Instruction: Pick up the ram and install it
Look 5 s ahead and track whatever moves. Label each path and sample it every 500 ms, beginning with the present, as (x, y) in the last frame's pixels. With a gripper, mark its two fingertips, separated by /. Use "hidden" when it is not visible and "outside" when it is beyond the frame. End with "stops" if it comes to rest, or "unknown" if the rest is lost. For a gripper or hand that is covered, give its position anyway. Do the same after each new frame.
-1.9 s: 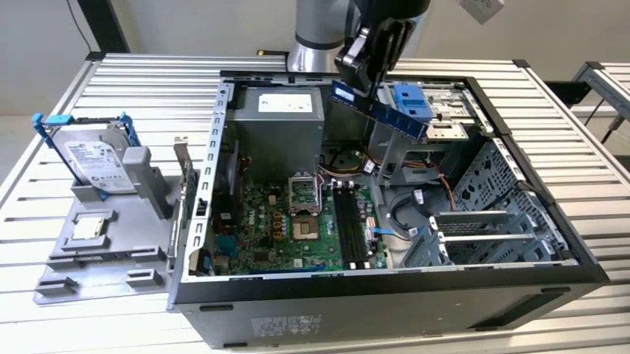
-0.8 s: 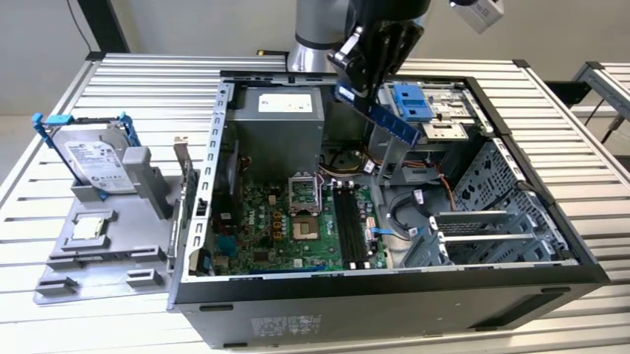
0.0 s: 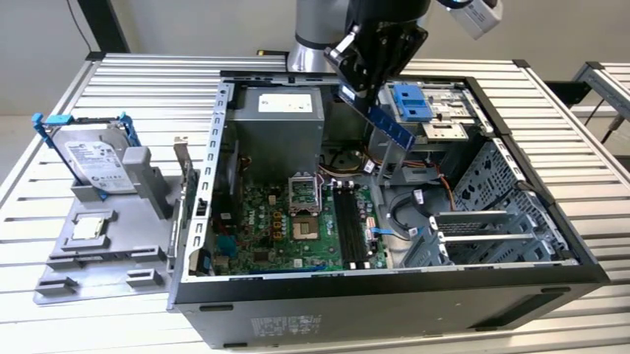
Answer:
blue RAM stick: (376, 117) (375, 119) (375, 120) (373, 122) (372, 124) (371, 126) (369, 127) (369, 129) (371, 130) (373, 133) (375, 139)
black robot gripper: (363, 107)/(367, 104) (364, 108)/(368, 106) (364, 109)/(368, 107) (364, 110)/(369, 109) (365, 111)/(369, 110) (365, 112)/(370, 111) (365, 113)/(370, 112) (365, 114)/(370, 113) (367, 115)/(372, 114) (370, 119)/(375, 118) (372, 125)/(377, 124)

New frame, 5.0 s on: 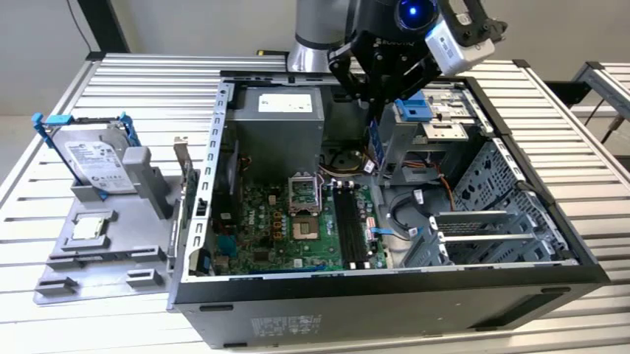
blue RAM stick: (375, 139) (378, 151) (381, 166) (383, 175) (385, 183) (386, 190) (386, 195) (383, 199) (381, 203) (379, 206) (376, 208)
black robot gripper: (372, 125)/(377, 124) (375, 138)/(380, 137) (378, 152)/(383, 151) (380, 161)/(385, 160) (382, 169)/(387, 168) (383, 176)/(388, 175) (383, 181)/(387, 180) (380, 186)/(385, 185) (378, 190)/(383, 189) (376, 193)/(381, 192) (373, 196)/(378, 195)

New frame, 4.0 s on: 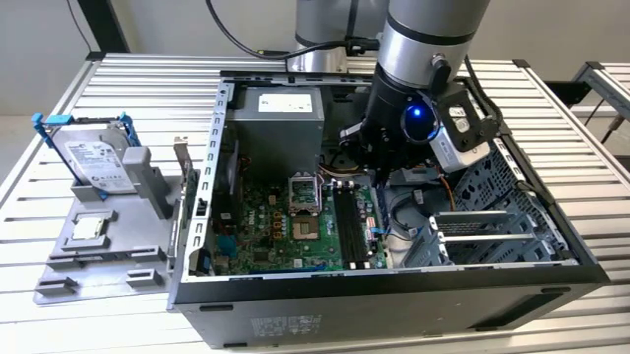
blue RAM stick: (381, 203) (379, 206) (376, 208) (374, 211) (369, 213) (366, 214) (366, 216) (365, 218) stops
black robot gripper: (378, 190)/(383, 189) (376, 193)/(381, 192) (373, 196)/(378, 195) (371, 199)/(376, 198) (366, 200)/(371, 199) (363, 202)/(368, 201) (363, 205)/(368, 204) (362, 207)/(367, 206) stops

